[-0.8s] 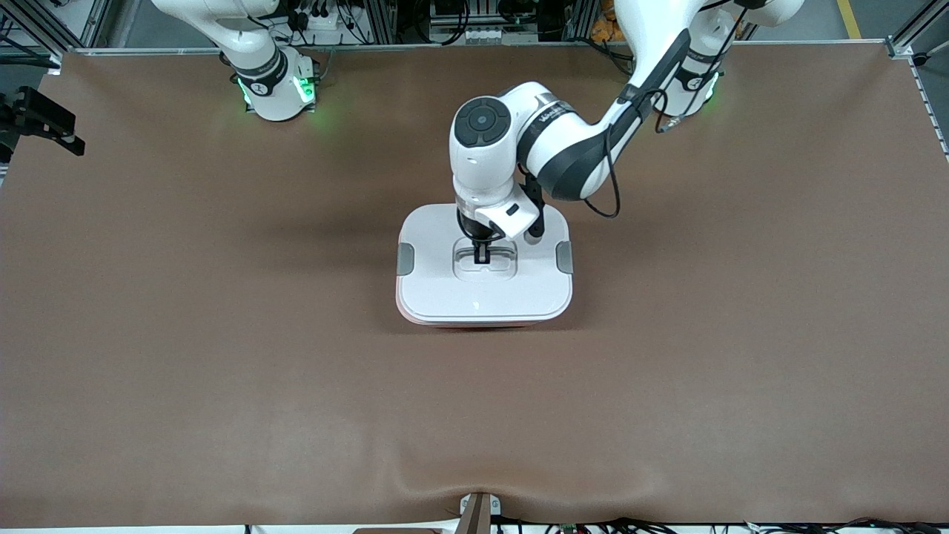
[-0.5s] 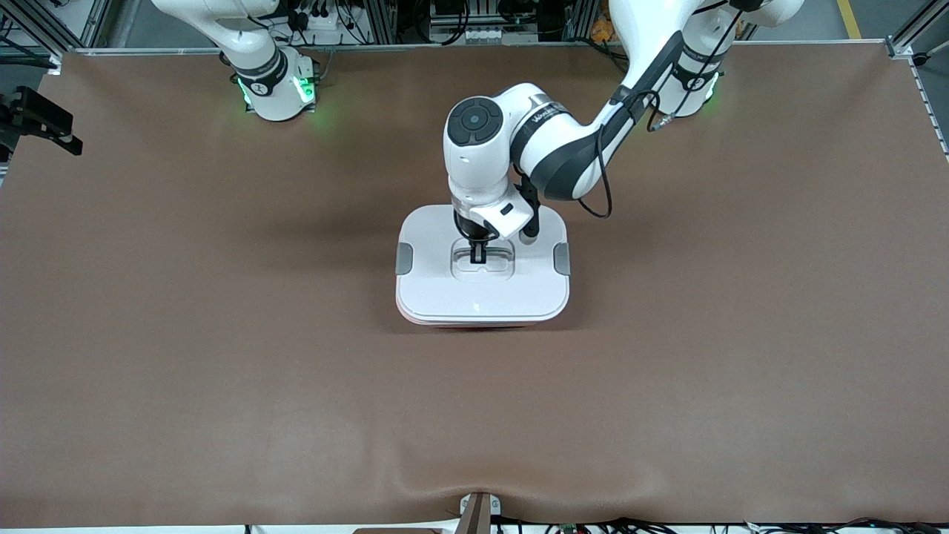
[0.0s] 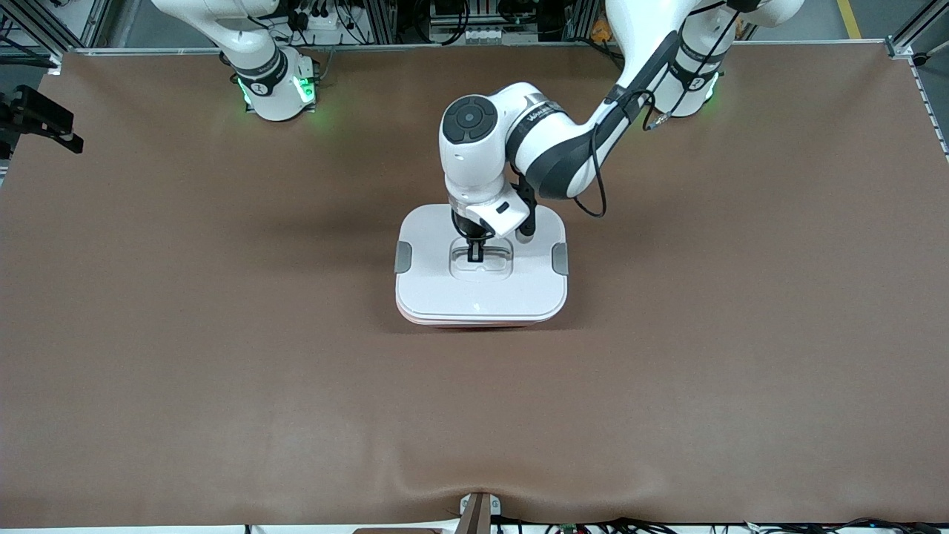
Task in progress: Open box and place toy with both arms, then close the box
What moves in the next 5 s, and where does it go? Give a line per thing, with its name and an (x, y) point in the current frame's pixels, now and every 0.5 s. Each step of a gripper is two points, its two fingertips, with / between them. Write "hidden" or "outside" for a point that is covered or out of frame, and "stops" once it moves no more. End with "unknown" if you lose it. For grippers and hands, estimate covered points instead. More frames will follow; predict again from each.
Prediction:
robot's left gripper: (478, 250)/(478, 248) (479, 252)/(479, 249) (479, 255)/(479, 252) (478, 257)/(478, 254) (473, 253)/(473, 251) (475, 255)/(475, 252) (476, 255)/(476, 252) (477, 254)/(477, 251) (479, 254)/(479, 251) (480, 265)/(480, 237) (481, 268)/(481, 227)

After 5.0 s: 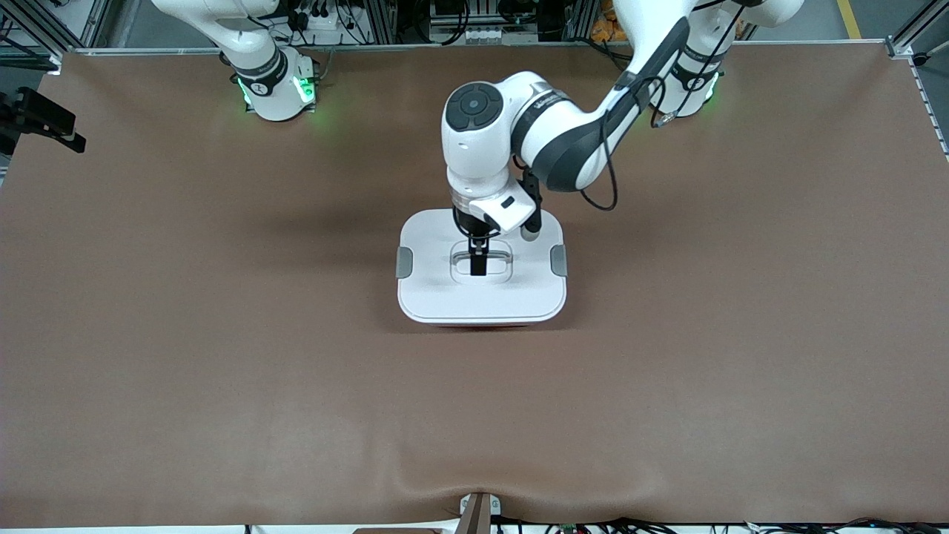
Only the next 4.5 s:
robot's left gripper: (480, 268)/(480, 228) (512, 268)/(517, 224) (569, 266)/(583, 219) (653, 282)/(675, 235) (739, 289)/(772, 247) (803, 266)/(847, 230) (825, 219)/(885, 198) (803, 170)/(866, 161) (807, 141)/(872, 132) (808, 138)/(872, 130)

